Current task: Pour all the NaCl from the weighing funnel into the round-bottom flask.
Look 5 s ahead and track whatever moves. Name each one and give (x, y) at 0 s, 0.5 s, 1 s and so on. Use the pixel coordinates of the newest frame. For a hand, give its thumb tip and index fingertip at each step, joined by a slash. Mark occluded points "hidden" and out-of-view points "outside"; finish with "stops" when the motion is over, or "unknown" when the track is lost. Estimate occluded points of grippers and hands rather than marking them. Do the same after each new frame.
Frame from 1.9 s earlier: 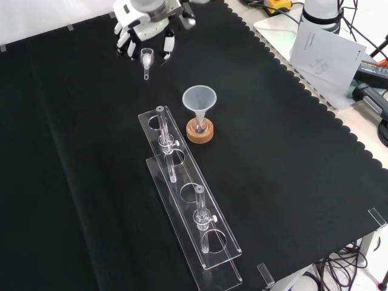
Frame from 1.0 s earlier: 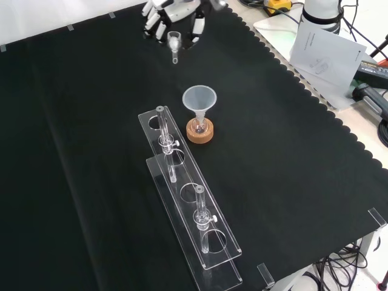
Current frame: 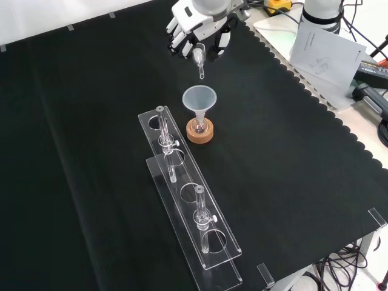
glass weighing funnel: (199, 58) (197, 62) (197, 63) (199, 67) (199, 68) (199, 67) (198, 67) (199, 67) (199, 68) (200, 69) (202, 71)
five-fingered robot hand: (211, 58)/(187, 56) (209, 61)/(184, 61) (209, 62)/(185, 62) (210, 65)/(187, 67) (211, 65)/(187, 68) (211, 65)/(187, 68) (210, 64)/(187, 68) (210, 64)/(187, 68) (211, 65)/(188, 68) stops

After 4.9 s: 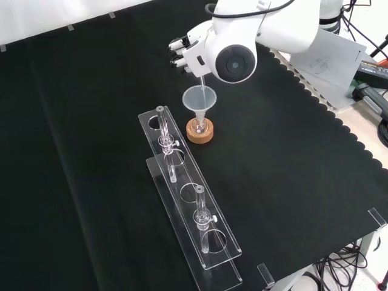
five-fingered robot hand: (212, 66)/(189, 70) (213, 67)/(190, 72) (213, 69)/(190, 72) (213, 69)/(190, 73) (213, 71)/(190, 74) (213, 72)/(190, 76) (214, 74)/(192, 77) (214, 74)/(192, 77) (214, 73)/(191, 76) (212, 69)/(189, 73) (210, 64)/(188, 68)

